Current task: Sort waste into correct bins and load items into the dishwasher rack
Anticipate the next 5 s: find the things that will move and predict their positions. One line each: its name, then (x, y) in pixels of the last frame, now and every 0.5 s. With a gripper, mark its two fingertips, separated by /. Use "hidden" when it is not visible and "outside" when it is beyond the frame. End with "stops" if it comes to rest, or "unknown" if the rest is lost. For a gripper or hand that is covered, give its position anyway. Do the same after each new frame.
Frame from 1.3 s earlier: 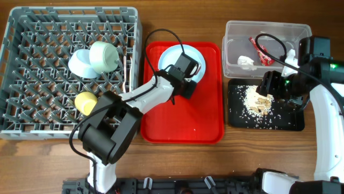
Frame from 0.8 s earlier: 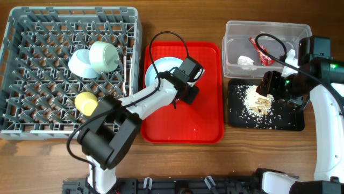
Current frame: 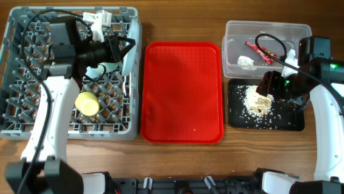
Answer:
light blue plate: (131, 47) (130, 60) (130, 65) stops
robot's left gripper: (135, 42)/(135, 42) (119, 49)/(134, 44) (80, 99)/(105, 85) (88, 114)/(117, 108) (88, 114)/(117, 108) (88, 114)/(117, 108) (88, 114)/(117, 108) (88, 114)/(117, 108) (85, 107)/(114, 102) (95, 102)/(121, 103) (94, 102)/(121, 103)
robot's right gripper: (257, 90)/(275, 96) (257, 90)/(275, 96) (227, 70)/(253, 74) (246, 93)/(275, 97) (239, 95)/(267, 100) (257, 93)/(290, 91) (236, 102)/(266, 95) stops

